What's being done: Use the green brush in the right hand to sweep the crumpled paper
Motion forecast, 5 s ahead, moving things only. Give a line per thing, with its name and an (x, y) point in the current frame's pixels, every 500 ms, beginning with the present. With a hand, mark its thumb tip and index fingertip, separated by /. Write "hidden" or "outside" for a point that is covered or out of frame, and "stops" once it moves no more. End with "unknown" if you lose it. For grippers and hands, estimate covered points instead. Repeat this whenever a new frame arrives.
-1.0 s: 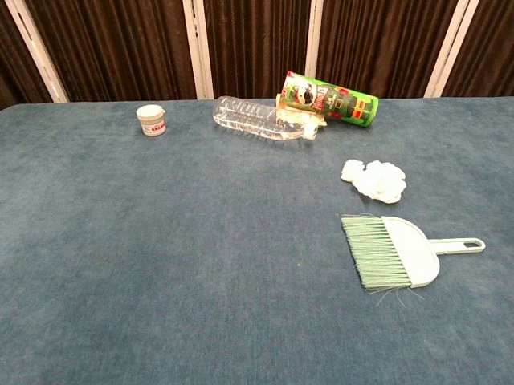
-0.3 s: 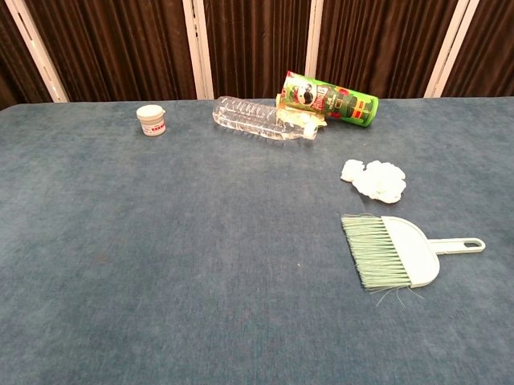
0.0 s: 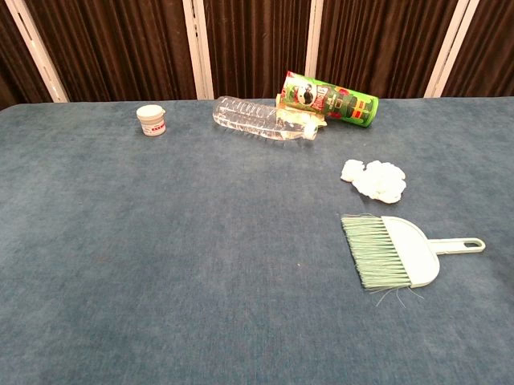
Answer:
green hand brush: (400, 252) (400, 252) (400, 252) (400, 252) (400, 252) (400, 252) (393, 237) (380, 156) (363, 157) (379, 172) (458, 150)
large crumpled paper: (381, 184) (381, 184) (381, 184) (381, 184) (381, 184) (381, 184) (381, 184) (381, 184) (381, 184) (386, 183) (440, 179)
small crumpled paper: (353, 171) (353, 171) (353, 171) (353, 171) (353, 171) (353, 171) (353, 171) (353, 171) hidden hidden (369, 175)
small crumpled paper: (377, 169) (377, 169) (377, 169) (377, 169) (377, 169) (377, 169) (377, 169) (377, 169) hidden hidden (407, 161)
right robot hand: outside (487, 257)/(463, 221) (472, 257)/(461, 234) (459, 259)/(453, 242) (454, 255)/(446, 235) (453, 258)/(449, 240) (448, 234)/(446, 217) (439, 145)/(436, 129) (417, 142)/(415, 128) (430, 159)/(428, 146) outside

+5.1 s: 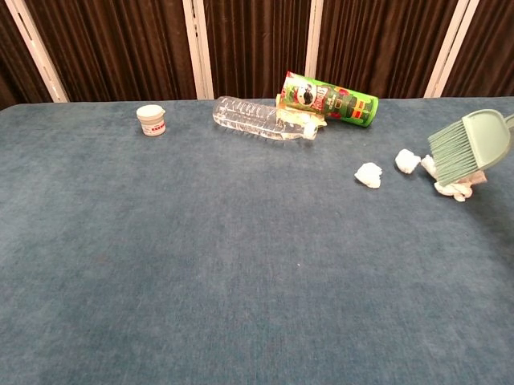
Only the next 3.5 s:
green hand brush: (477, 144) (419, 120) (382, 154) (430, 149) (511, 122) (468, 115) (384, 194) (380, 244)
large crumpled paper: (454, 178) (453, 177) (455, 177) (460, 179) (470, 183) stops
small crumpled paper: (369, 175) (366, 175) hidden hidden (409, 162) stops
small crumpled paper: (407, 161) (414, 160) (414, 160) (426, 162) (447, 166) stops
right robot hand: outside (473, 99)/(469, 83) (431, 137)/(430, 124) outside outside outside (446, 188)/(444, 170) (454, 230)/(433, 191)

